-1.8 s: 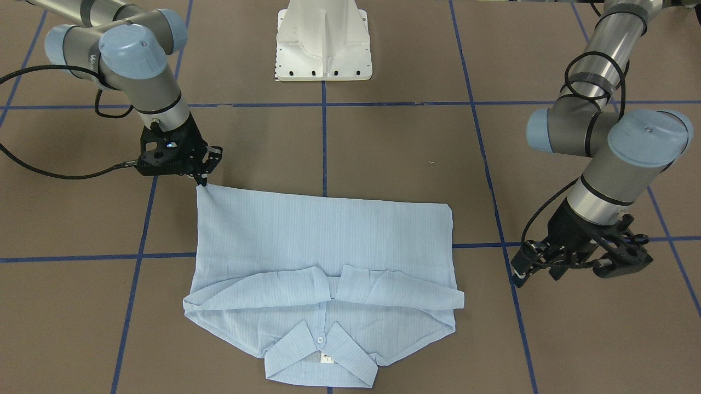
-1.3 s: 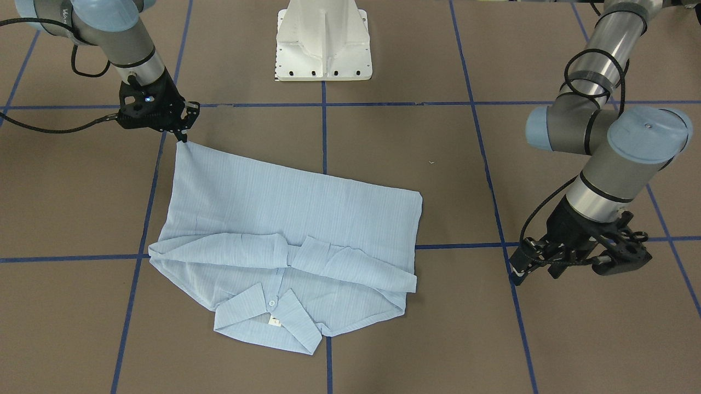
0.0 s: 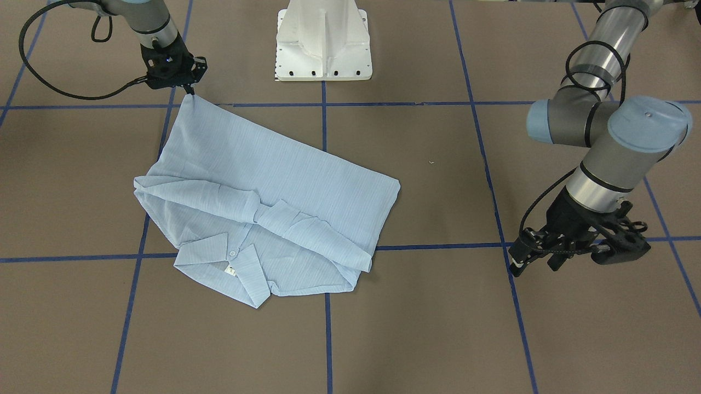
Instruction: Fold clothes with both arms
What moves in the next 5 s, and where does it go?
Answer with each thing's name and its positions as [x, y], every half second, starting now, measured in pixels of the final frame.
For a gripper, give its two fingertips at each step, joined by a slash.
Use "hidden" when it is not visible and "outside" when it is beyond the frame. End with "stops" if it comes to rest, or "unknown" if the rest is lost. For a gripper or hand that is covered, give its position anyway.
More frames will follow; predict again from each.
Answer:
light blue collared shirt: [262, 208] [259, 200] [256, 187] [254, 178] stops
robot's left gripper: [550, 268]/[514, 273] [549, 268]/[513, 272] [547, 267]/[512, 272] [546, 267]/[511, 271] [538, 262]/[502, 265] [475, 225]/[441, 229] [413, 193]/[382, 199] [390, 171]/[361, 179] [390, 171]/[363, 179] [385, 174]/[368, 179] [377, 175]/[373, 176]
robot's right gripper: [192, 94]/[192, 94] [196, 87]/[196, 87] [202, 77]/[202, 77] [217, 55]/[213, 56] [246, 48]/[220, 58] [260, 67]/[224, 81] [232, 90]/[192, 104] [223, 99]/[182, 112] stops

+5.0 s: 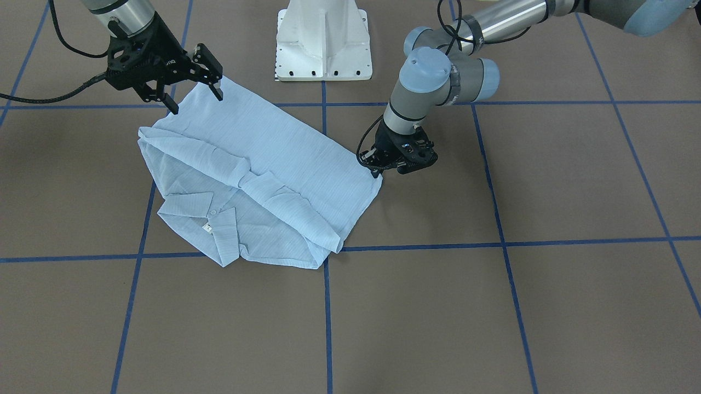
light blue collared shirt: [254, 178] [270, 184] [287, 189] [301, 202] [312, 217] [317, 227] [322, 237] [323, 241] stops
robot's left gripper: [378, 175]/[372, 177] [377, 173]/[377, 173] [405, 199]/[404, 199] [429, 239]/[428, 239] [414, 286]/[414, 286] [409, 319]/[409, 319] [411, 333]/[410, 333] [412, 336]/[411, 336] [412, 340]/[411, 340] [419, 338]/[404, 342] [446, 339]/[405, 346]

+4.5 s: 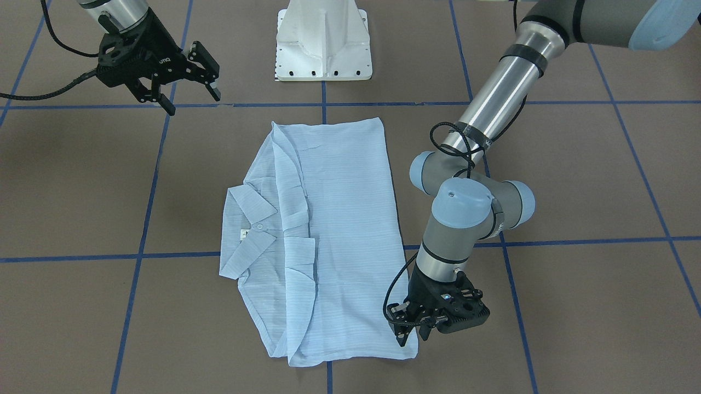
robot's left gripper: [421, 338]/[402, 342] [448, 339]/[407, 346] [497, 317]/[453, 319] [535, 275]/[492, 273] [547, 246]/[506, 242] [547, 241]/[506, 237] [546, 240]/[506, 236] [544, 240]/[504, 235] stops
robot's right gripper: [218, 100]/[176, 113] [217, 102]/[176, 115] [239, 122]/[197, 135] [266, 143]/[225, 154] [292, 148]/[253, 159] [299, 149]/[262, 161] [305, 145]/[270, 158] [302, 147]/[269, 158] [292, 151]/[259, 162] [288, 154]/[255, 165] [270, 163]/[236, 174]

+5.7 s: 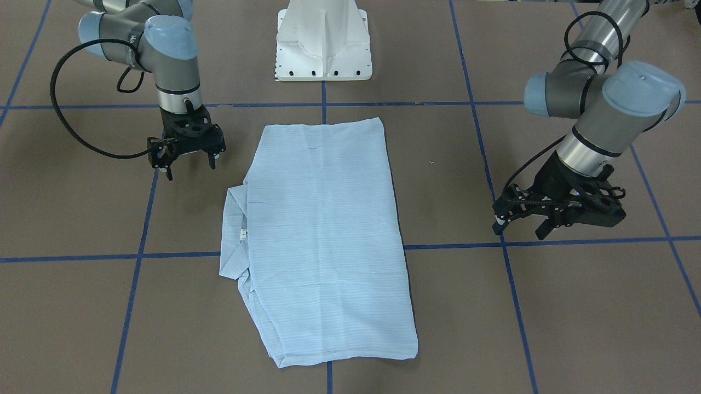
robot's left gripper: [536, 237]/[497, 232] [537, 237]/[498, 232] [539, 237]/[500, 232] [539, 237]/[500, 232] [532, 228]/[494, 224] [482, 189]/[448, 185] [429, 140]/[397, 140] [397, 113]/[366, 118] [395, 119]/[367, 126] [389, 122]/[367, 127] [384, 126]/[368, 130]
robot's right gripper: [212, 169]/[173, 179] [231, 173]/[191, 185] [258, 195]/[216, 208] [272, 217]/[230, 231] [280, 207]/[239, 221] [266, 179]/[225, 192] [258, 162]/[219, 172] [259, 153]/[220, 161] stops

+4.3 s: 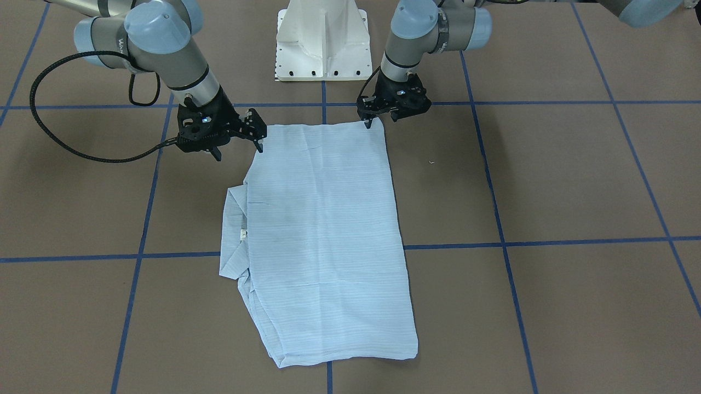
robot's left gripper: [393, 120]/[367, 126] [387, 124]/[368, 129] [381, 127]/[370, 130] [379, 129]/[372, 131] stops
robot's right gripper: [260, 151]/[222, 159] [260, 151]/[221, 159] [259, 151]/[221, 159] [259, 150]/[221, 158] [273, 141]/[236, 146] [293, 124]/[260, 124] [291, 123]/[258, 117] [289, 126]/[256, 120] [288, 132]/[256, 123] [292, 135]/[261, 126] [294, 133]/[263, 124]

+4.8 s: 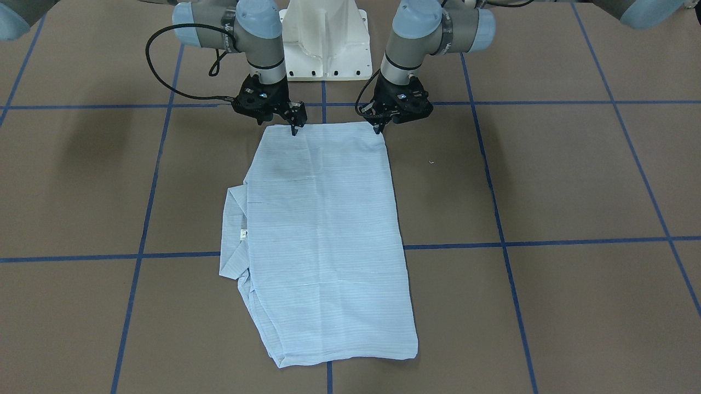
light blue collared shirt: [324, 244] [324, 244] [324, 244] [324, 244] [324, 244] [324, 244] [323, 242] [322, 240] [318, 197] [318, 193] [320, 203]
robot's left gripper: [377, 132]/[377, 132] [377, 132]/[377, 132] [378, 133]/[378, 133] [378, 133]/[378, 133] [379, 134]/[379, 134] [379, 134]/[379, 134] [378, 133]/[378, 133] [373, 119]/[373, 119] [370, 76]/[369, 76] [378, 60]/[378, 60] [397, 114]/[397, 114]
robot's right gripper: [294, 134]/[262, 125] [293, 133]/[261, 124] [291, 134]/[261, 125] [288, 134]/[266, 127] [287, 133]/[270, 128] [282, 129]/[282, 129] [282, 129]/[282, 129] [282, 113]/[282, 113] [283, 78]/[283, 78] [281, 74]/[280, 74] [287, 112]/[287, 112]

